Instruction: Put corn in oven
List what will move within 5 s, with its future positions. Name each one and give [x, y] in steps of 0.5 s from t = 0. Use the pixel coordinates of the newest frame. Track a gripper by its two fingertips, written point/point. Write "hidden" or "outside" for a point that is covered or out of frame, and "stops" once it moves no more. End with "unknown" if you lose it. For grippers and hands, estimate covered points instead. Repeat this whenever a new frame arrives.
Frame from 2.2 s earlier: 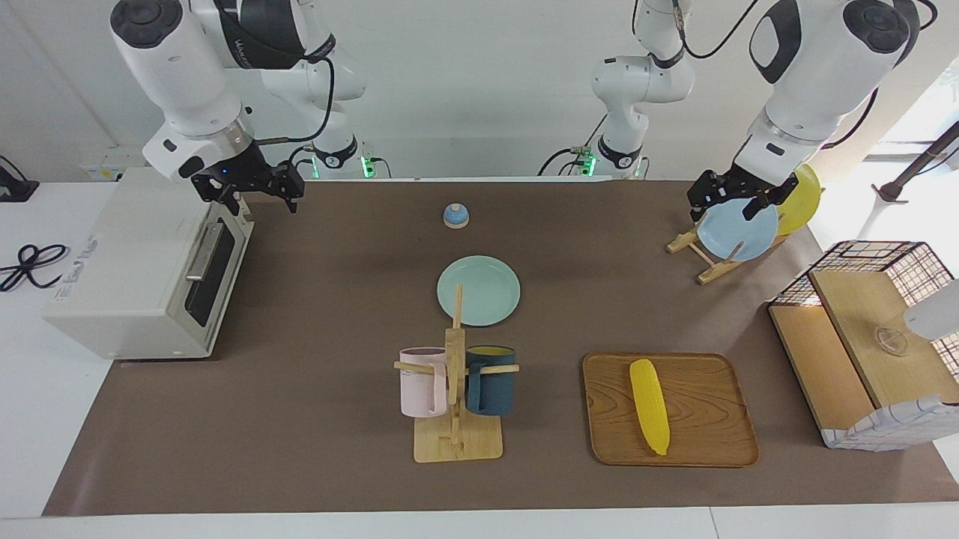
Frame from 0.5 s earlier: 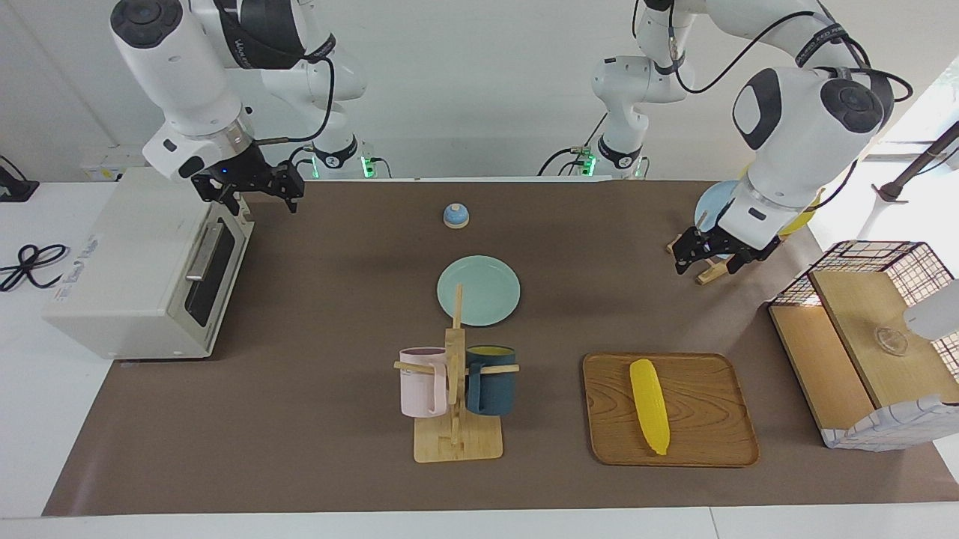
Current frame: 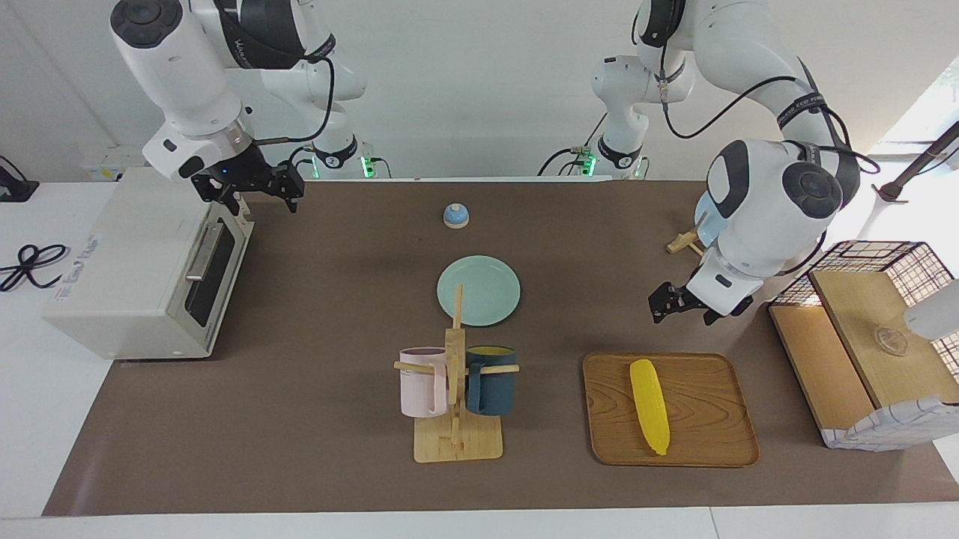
yellow corn cob: [649, 406] [649, 406] [649, 406] [649, 406] [649, 404] [649, 399] [607, 349] [528, 295] [484, 281] [475, 281] [477, 287]
robot's left gripper: [659, 322]/[706, 324] [643, 372]/[689, 375] [639, 394]/[683, 397] [631, 397]/[675, 402] [630, 402]/[671, 406] [635, 395]/[660, 398] [611, 346]/[638, 346] [505, 292]/[530, 292] [459, 272]/[482, 273] [460, 279]/[482, 280] [459, 279]/[496, 280]
robot's right gripper: [238, 211]/[291, 209] [238, 211]/[291, 209] [238, 211]/[291, 209] [238, 211]/[291, 209] [238, 211]/[291, 209] [238, 211]/[291, 209] [238, 211]/[291, 209] [238, 211]/[291, 209] [216, 209]/[270, 209] [211, 246]/[232, 246] [205, 256]/[206, 256]

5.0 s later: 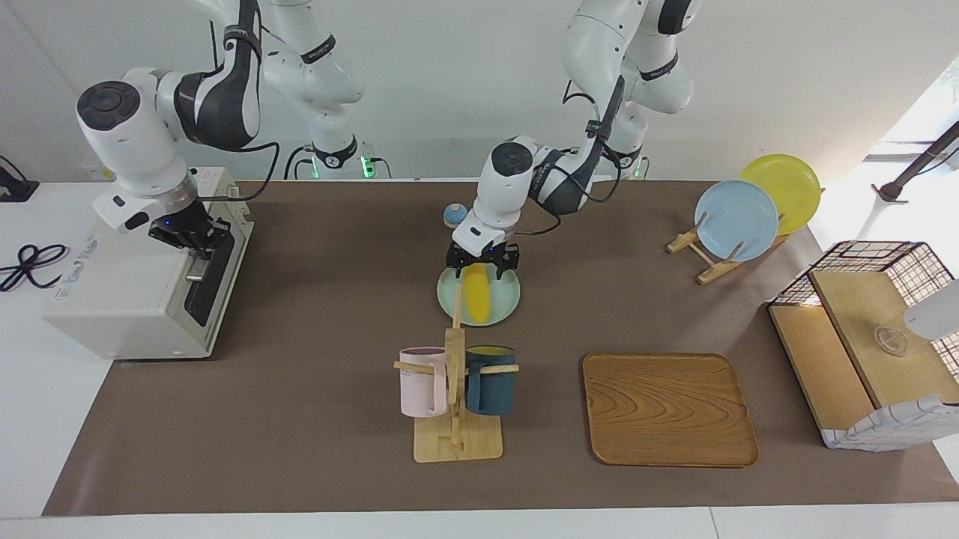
yellow corn cob: [477, 287] [477, 287] [477, 287] [477, 287] [477, 287] [477, 287] [477, 287] [477, 287] [463, 287] [423, 287] [339, 285]
light green plate: [478, 290] [478, 290] [478, 290] [478, 290] [478, 290] [478, 290] [478, 290] [478, 290] [468, 290] [431, 290] [347, 287]
oven door with glass window: [211, 273] [224, 276] [238, 281] [257, 290] stops
robot's left gripper: [458, 279]/[496, 280] [504, 269]/[545, 270] [613, 265]/[659, 264] [692, 225]/[740, 227] [694, 216]/[744, 218] [691, 215]/[742, 217] [686, 215]/[737, 218] [688, 215]/[739, 218] stops
robot's right gripper: [205, 256]/[206, 256] [212, 257]/[212, 257] [270, 276]/[270, 276] [299, 298]/[299, 298] [312, 307]/[312, 307] [385, 289]/[406, 289] [503, 284]/[524, 285] [511, 294]/[532, 294] [509, 291]/[511, 291] [479, 281]/[481, 281] [373, 288]/[374, 289]

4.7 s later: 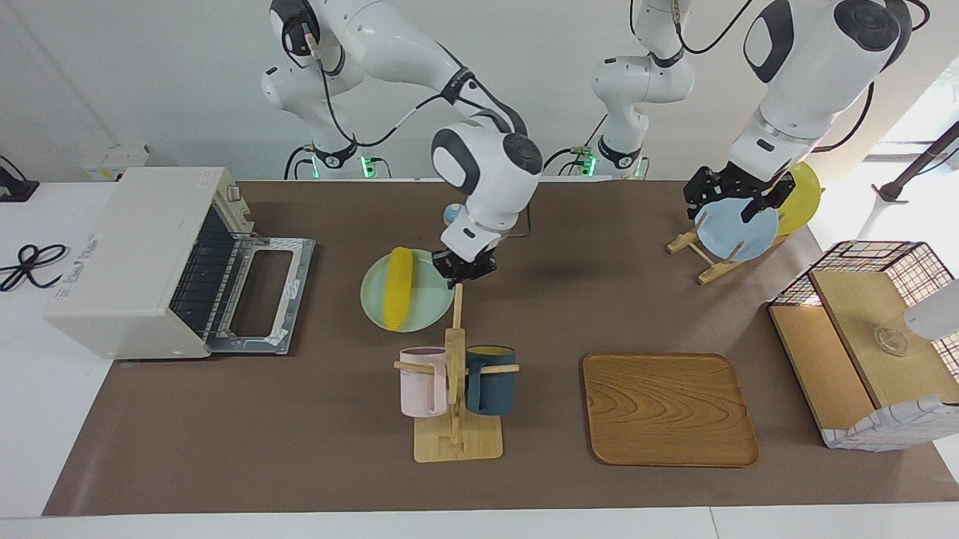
yellow corn cob: [397, 287] [292, 283] [213, 282] [205, 281] [211, 279] [215, 277] [216, 274] [216, 272] [213, 271] [197, 265] hidden
light green plate: [406, 290] [299, 284] [221, 281] [211, 279] [214, 276] [215, 275] [214, 274] [214, 274] [211, 273] [195, 270] hidden
oven door with glass window: [262, 295] [262, 295] [262, 295] [262, 295] [262, 295] [262, 295] [262, 295] [262, 295] [259, 292] [232, 278] [219, 274]
robot's right gripper: [448, 288]/[449, 288] [325, 277]/[327, 277] [264, 277]/[265, 277] [247, 273]/[249, 273] [242, 272]/[261, 273] [272, 275]/[285, 276] [325, 301]/[326, 301] [316, 302]/[316, 302] [302, 299]/[302, 299] [262, 271]/[262, 271] [197, 254]/[197, 254]

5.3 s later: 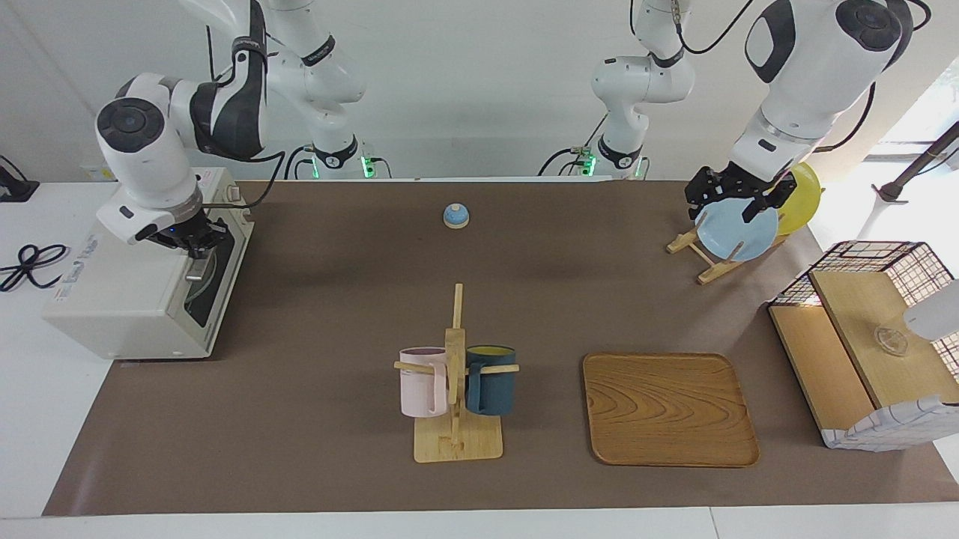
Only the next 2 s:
robot's right gripper: [195, 253]/[196, 253] [209, 226]/[224, 225] [207, 207]/[262, 202] [213, 200]/[270, 194] [203, 197]/[261, 193]

